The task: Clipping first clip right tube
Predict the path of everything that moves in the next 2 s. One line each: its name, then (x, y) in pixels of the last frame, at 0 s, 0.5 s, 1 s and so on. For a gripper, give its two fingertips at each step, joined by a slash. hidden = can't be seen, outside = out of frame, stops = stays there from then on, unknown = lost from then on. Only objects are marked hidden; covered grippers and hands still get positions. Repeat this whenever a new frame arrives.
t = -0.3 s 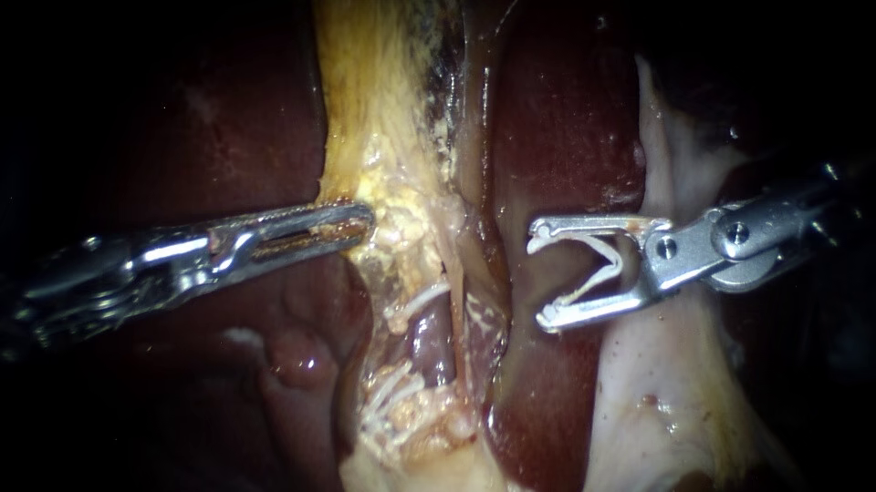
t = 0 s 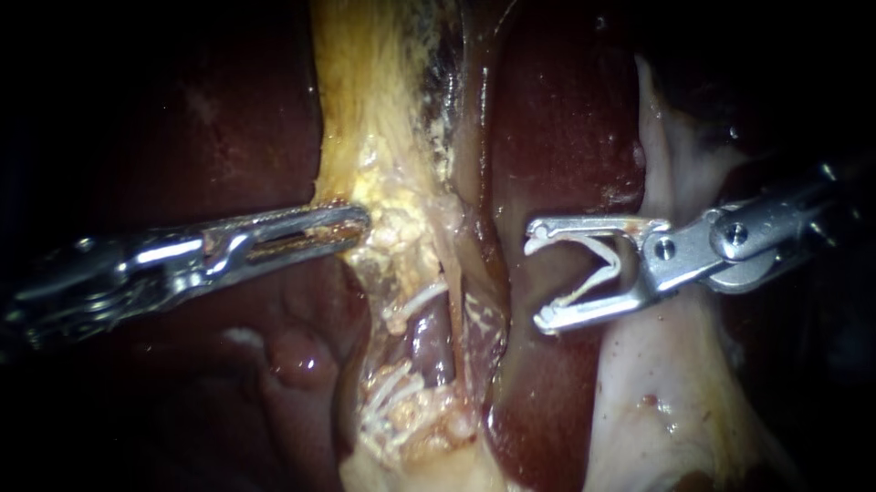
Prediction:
white surgical clip: (575, 273) (485, 358) (471, 363) (458, 368) (450, 370)
yellowish gallbladder: (389, 138) (364, 135) (361, 138) stops
left gripper: (370, 216)/(367, 228) (311, 212)/(305, 224) (308, 218)/(302, 230) (304, 223)/(299, 237) (302, 227)/(297, 241)
right gripper: (528, 228)/(538, 324) (443, 323)/(449, 402) (431, 332)/(436, 407) (418, 341)/(424, 412) (411, 347)/(416, 415)

